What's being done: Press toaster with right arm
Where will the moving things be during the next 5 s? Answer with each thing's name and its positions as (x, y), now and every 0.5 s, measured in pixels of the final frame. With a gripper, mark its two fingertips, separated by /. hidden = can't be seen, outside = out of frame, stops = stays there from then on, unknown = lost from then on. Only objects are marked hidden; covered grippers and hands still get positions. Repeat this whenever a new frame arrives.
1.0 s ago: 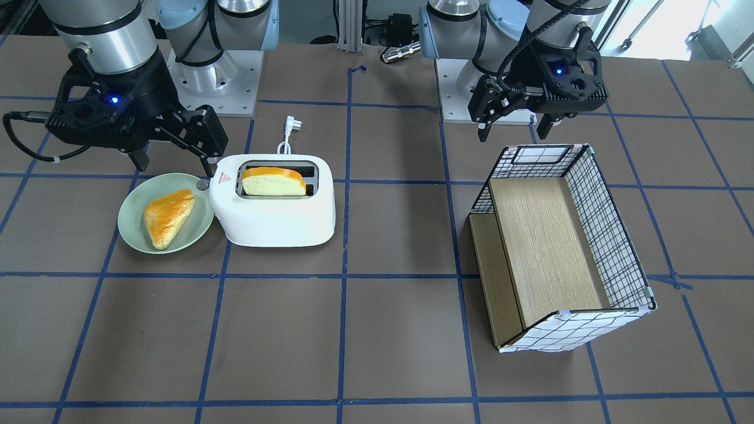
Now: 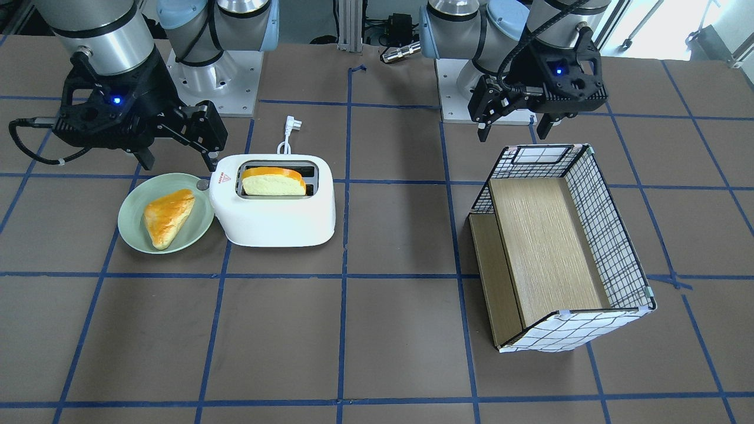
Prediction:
robot's right gripper: (212, 167)/(151, 165) (204, 166)/(143, 165) (197, 161)/(164, 160) (172, 153)/(172, 153) (181, 150)/(181, 150) (192, 163)/(192, 163) (200, 176)/(200, 176) (201, 184)/(201, 184) (206, 191)/(206, 191) stops

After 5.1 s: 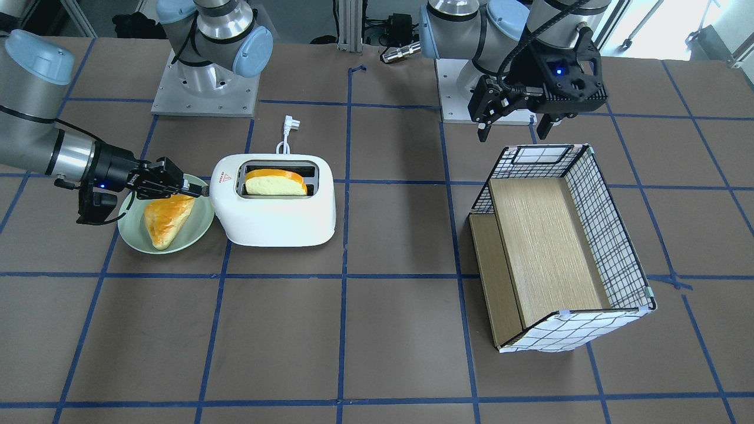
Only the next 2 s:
robot's right gripper: (199, 193)/(199, 193) (168, 184)/(168, 184) (159, 159)/(159, 159) (192, 140)/(187, 139) (193, 156)/(165, 151)

